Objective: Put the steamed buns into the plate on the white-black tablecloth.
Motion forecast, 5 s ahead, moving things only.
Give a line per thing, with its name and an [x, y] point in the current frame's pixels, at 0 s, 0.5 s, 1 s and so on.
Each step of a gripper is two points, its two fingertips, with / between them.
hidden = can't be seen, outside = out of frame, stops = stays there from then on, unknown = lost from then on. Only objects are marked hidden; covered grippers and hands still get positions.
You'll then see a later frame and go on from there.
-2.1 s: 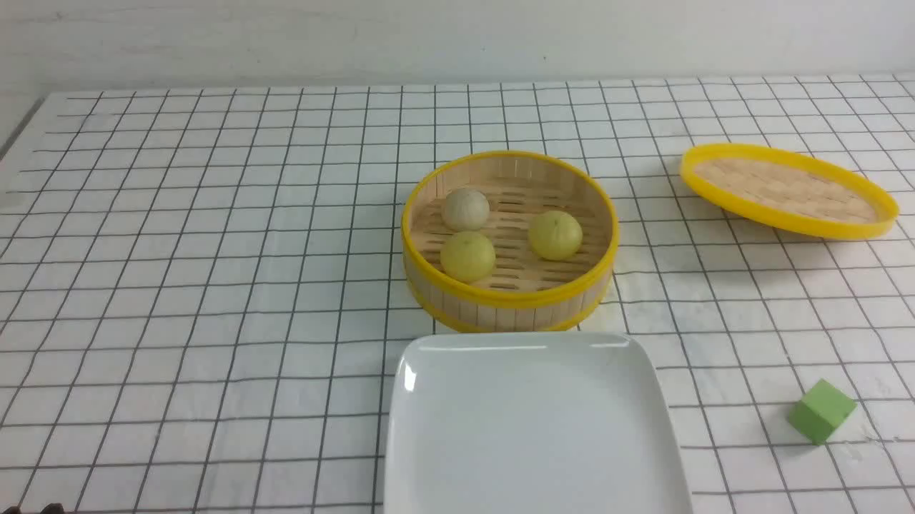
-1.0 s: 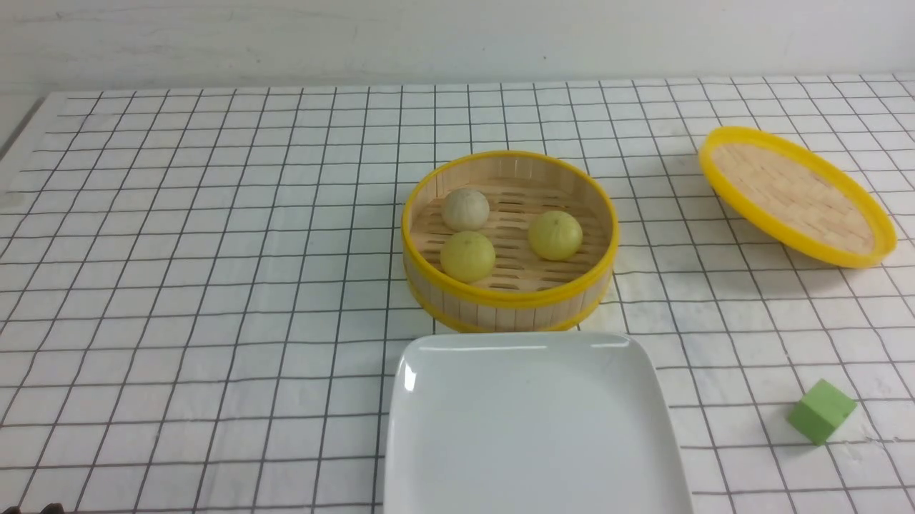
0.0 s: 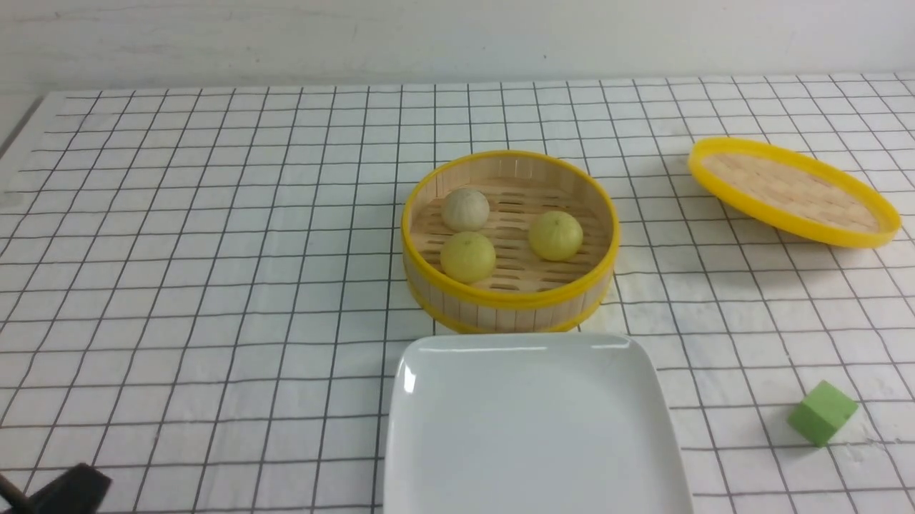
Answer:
yellow steamed bun: [555, 236] [555, 236] [555, 236] [555, 236] [575, 321] [595, 405] stops
yellow steamed bun: [467, 257] [467, 257] [467, 257] [467, 257] [467, 257] [467, 257] [467, 257] [467, 257] [467, 257] [458, 228] [444, 215]
robot's left gripper: [77, 495]/[82, 486] outside outside outside outside outside outside [260, 352]/[260, 352] [453, 227]/[484, 227] [469, 252]/[481, 253] [437, 153]/[440, 154]
robot's right gripper: outside [905, 471]/[906, 471] [619, 316]/[634, 315] [546, 215]/[576, 207] [580, 212]/[583, 211] [587, 391]/[592, 389] [596, 366]/[640, 354] outside [893, 490]/[894, 489] stops

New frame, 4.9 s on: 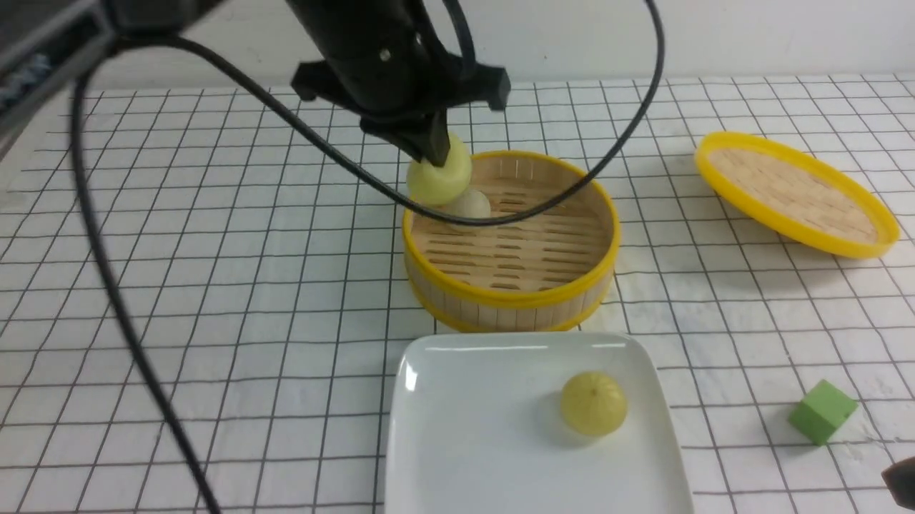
yellow steamed bun: [439, 171] [462, 391] [459, 401] [459, 401] [459, 401] [459, 401] hidden hidden [459, 401] stops
white steamed bun: [465, 210] hidden hidden [465, 210] [472, 208] [483, 277] [486, 454] [487, 491] [481, 488] [474, 488] [472, 488]
robot's left gripper: [445, 152]/[447, 152] [466, 377]/[476, 379] [468, 278]/[507, 280] [485, 169]/[493, 168] [451, 210]/[488, 212] [494, 74]/[498, 73] [483, 445]/[487, 446] [487, 494]/[514, 503] [468, 424]/[523, 448] [461, 417]/[515, 443] [464, 411]/[495, 428]
robot's right gripper: [888, 488]/[891, 486] [886, 488]/[890, 485] [884, 489]/[889, 486] [875, 493]/[883, 489] [873, 494]/[883, 489] [873, 497]/[885, 490] [871, 498]/[886, 490] outside outside outside outside

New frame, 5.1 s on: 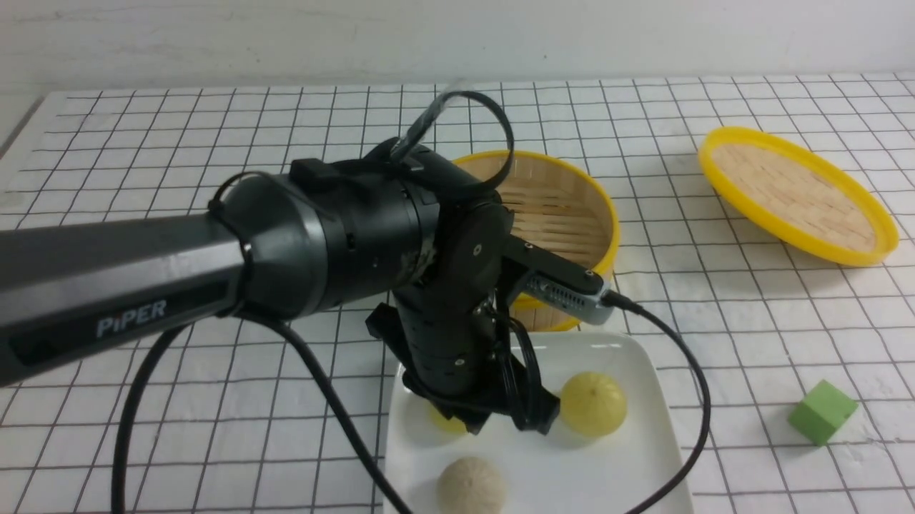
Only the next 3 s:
robot's left gripper: [468, 413]/[491, 426] [475, 320]/[475, 321] [158, 322]/[159, 322] [287, 429]/[287, 429] [250, 453]/[252, 454] [45, 508]/[50, 507] outside

